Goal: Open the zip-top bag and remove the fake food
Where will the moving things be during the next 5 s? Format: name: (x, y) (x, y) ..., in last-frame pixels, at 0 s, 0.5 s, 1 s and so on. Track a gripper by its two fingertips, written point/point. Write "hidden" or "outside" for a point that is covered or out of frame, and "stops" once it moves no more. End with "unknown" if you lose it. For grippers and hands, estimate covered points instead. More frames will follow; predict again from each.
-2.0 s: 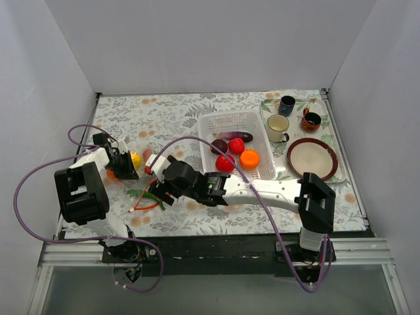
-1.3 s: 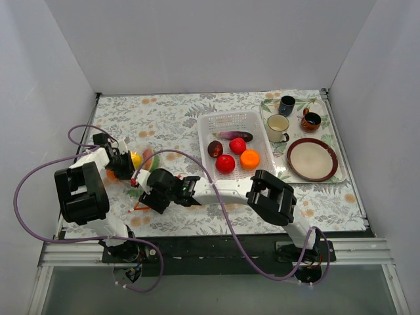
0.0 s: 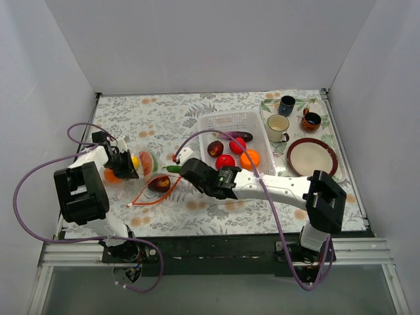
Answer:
clear zip-top bag with orange zipper: (140, 179) (140, 179) (140, 179) (141, 179) (142, 182) (142, 183) (143, 185) (145, 185) (145, 184) (146, 184) (149, 185)
green chili pepper: (181, 171) hidden hidden (242, 148) (242, 150) stops
watermelon slice: (148, 164) (148, 165) (148, 165) (148, 166) (149, 169) (148, 170) (148, 172) (150, 171) (150, 170) (154, 170) (157, 169)
yellow pear: (131, 163) (130, 166) (130, 166) (130, 166) (132, 171) (133, 172) (137, 176) (140, 175) (138, 173) (141, 173) (146, 173)
orange fruit: (114, 175) (114, 174) (114, 174) (115, 175) (117, 182) (119, 183) (123, 187) (125, 185) (122, 183) (124, 183) (129, 184)
purple eggplant: (234, 136) (235, 126) stops
dark red plum: (215, 149) hidden hidden hidden (222, 140) stops
red tomato: (225, 164) hidden hidden hidden (231, 157) stops
small red apple: (237, 146) (238, 137) (243, 136) (247, 136) stops
orange fruit: (249, 159) (257, 150) stops
robot's left gripper: (138, 177)/(138, 177) (138, 162)/(139, 162) (114, 155)/(114, 155) (116, 167)/(116, 166) (121, 172)/(121, 172) (122, 171)/(122, 171) (126, 178)/(127, 177) (129, 171)/(130, 171) (124, 162)/(126, 161) (122, 177)/(131, 173) (130, 179)/(134, 178)
robot's right gripper: (201, 177)/(201, 177) (239, 153)/(239, 153) (234, 151)/(255, 144) (221, 160)/(242, 150) (183, 179)/(199, 163) (166, 195)/(179, 176) (165, 199)/(177, 181) (164, 198)/(176, 180) (169, 196)/(177, 184) (172, 198)/(180, 186) (172, 199)/(180, 187)

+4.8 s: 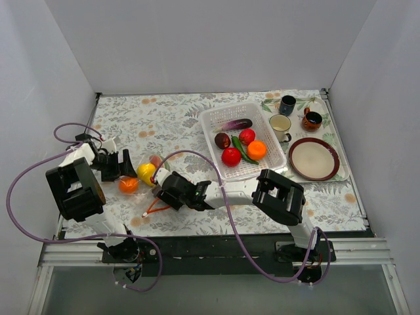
clear zip-top bag with orange zipper: (148, 185) (150, 185) (149, 187) (148, 189) (148, 190) (147, 190) (148, 188) (148, 185) (139, 166) (154, 184) (156, 187)
watermelon slice: (157, 169) (157, 169) (156, 171) (156, 172) (156, 173) (154, 173) (153, 173) (152, 170) (154, 153) (165, 172) (166, 176)
yellow pear: (146, 173) (146, 171) (145, 173) (144, 175) (142, 177) (142, 176) (141, 176) (144, 174) (142, 156) (154, 174) (154, 177)
orange fruit: (129, 184) (131, 184) (130, 187) (129, 190) (128, 192) (128, 192) (132, 193) (133, 190) (125, 165) (136, 183) (138, 188)
robot's left gripper: (122, 180)/(137, 176) (134, 173)/(134, 173) (132, 163)/(132, 163) (132, 176)/(132, 176) (128, 183)/(128, 183) (127, 182)/(127, 182) (132, 184)/(133, 184) (135, 182)/(135, 182) (128, 147)/(128, 147) (135, 162)/(136, 162) (137, 168)/(137, 168)
robot's right gripper: (172, 199)/(180, 186) (172, 199)/(181, 187) (179, 201)/(189, 188) (175, 203)/(179, 196) (179, 199)/(179, 199) (168, 210)/(180, 192) (154, 201)/(166, 183) (159, 204)/(169, 187) (173, 196)/(186, 177) (218, 140)/(238, 134) (225, 146)/(245, 139)

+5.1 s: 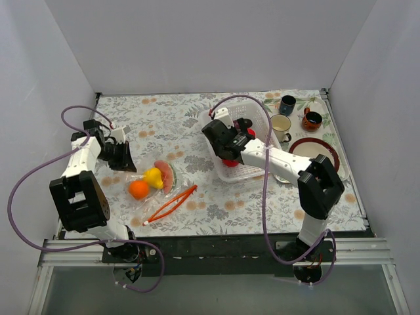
orange fruit: (138, 189) (138, 190) (138, 190) (140, 186) (142, 180) (142, 180) (142, 180) (142, 180) (142, 180) hidden (142, 180)
robot's left gripper: (136, 170)/(137, 170) (135, 174)/(136, 174) (136, 174)/(136, 174) (138, 173)/(139, 173) (128, 161)/(146, 160) (181, 97)/(195, 100) (212, 127)/(221, 129) (220, 140)/(226, 141) (218, 144)/(227, 149) (216, 141)/(228, 147) (193, 116)/(207, 122)
robot's right gripper: (225, 145)/(245, 137) (222, 148)/(243, 140) (229, 139)/(251, 133) (226, 139)/(245, 136) (220, 147)/(238, 140) (217, 147)/(235, 137) (214, 149)/(232, 138) (213, 152)/(230, 141) (212, 153)/(228, 141) (223, 132)/(244, 120) (220, 146)/(223, 143)

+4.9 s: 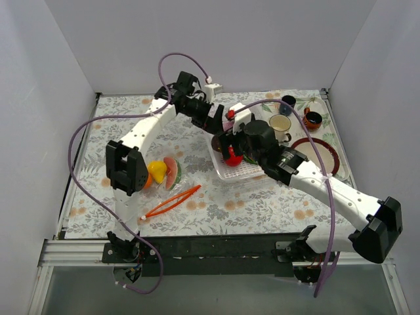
clear zip-top bag with orange zipper: (157, 183) (157, 183) (157, 183) (156, 184) (157, 186) (157, 189) (157, 191) (158, 192) (160, 193) stops
yellow pear: (157, 171) (157, 171) (157, 171) (156, 171) (155, 172) (153, 174) (152, 175) (154, 178) (157, 181) (159, 182) (160, 185)
orange fruit: (142, 180) (142, 180) (142, 180) (137, 179) (136, 182) (136, 190) (138, 195) (140, 198) (144, 201) stops
robot's left gripper: (211, 128)/(224, 135) (141, 141)/(141, 141) (142, 164)/(142, 163) (139, 165)/(142, 165) (141, 167)/(141, 167) (147, 181)/(147, 181) (147, 185)/(147, 185) (147, 187)/(147, 187) (149, 193)/(149, 193) stops
robot's right gripper: (219, 144)/(238, 132) (195, 177)/(195, 177) (179, 198)/(179, 198) (174, 208)/(179, 199) (174, 208)/(179, 200) (173, 203)/(183, 188) (171, 195)/(182, 182) (176, 197)/(186, 185) (172, 184)/(186, 170) (180, 183)/(185, 179) (192, 186)/(194, 184)

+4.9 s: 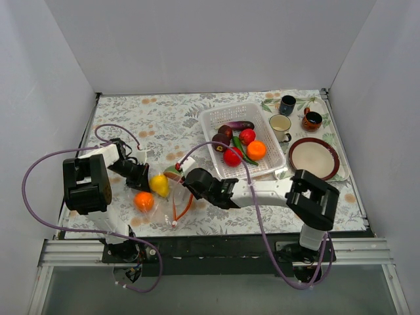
watermelon slice: (177, 175) (202, 166) hidden (246, 157) (246, 157) (246, 157) (246, 157) (246, 157) (246, 157) hidden (246, 157)
yellow pear: (159, 185) (162, 185) (163, 185) (164, 184) (165, 183) (163, 183) (157, 182) hidden hidden (227, 146) (233, 137)
robot's left gripper: (150, 193)/(150, 193) (150, 193)/(151, 193) (151, 193)/(151, 193) (152, 190)/(152, 190) (152, 189)/(152, 189) (152, 189)/(152, 189) (154, 190)/(154, 190) (156, 191)/(157, 191) (157, 192)/(158, 192) (157, 181)/(158, 181) (128, 174)/(142, 175)
robot's right gripper: (191, 185)/(193, 184) (214, 201)/(217, 198) (248, 154)/(253, 153) (226, 150)/(245, 141) (197, 190)/(197, 190) (176, 191)/(176, 191) (161, 195)/(173, 178) (160, 191)/(169, 179) (175, 196)/(184, 183) (214, 147)/(229, 140) (213, 155)/(233, 144)

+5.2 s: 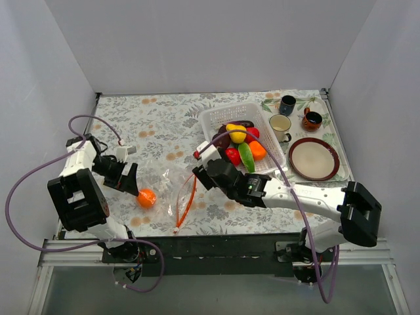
clear zip-top bag with orange zipper: (165, 195) (166, 195) (169, 195) (172, 195) (171, 192) (175, 195) (184, 200) stops
orange fruit: (146, 198) (148, 196) (153, 192) (158, 192) (163, 193) (170, 196) (181, 204) (177, 202) (174, 201) stops
robot's left gripper: (125, 191)/(138, 194) (125, 195)/(138, 199) (140, 197)/(142, 198) (146, 199)/(148, 200) (152, 203)/(153, 204) (153, 206)/(155, 207) (151, 195)/(164, 199) (154, 198)/(166, 202) (159, 201)/(160, 201) (156, 203)/(156, 203) (155, 204)/(155, 205)
robot's right gripper: (203, 172)/(218, 160) (191, 194)/(196, 187) (177, 200)/(182, 192) (171, 206)/(181, 189) (159, 204)/(168, 184) (167, 206)/(174, 191) (176, 217)/(184, 197) (171, 216)/(179, 195) (173, 215)/(181, 195) (182, 217)/(191, 197) (186, 208)/(193, 190)

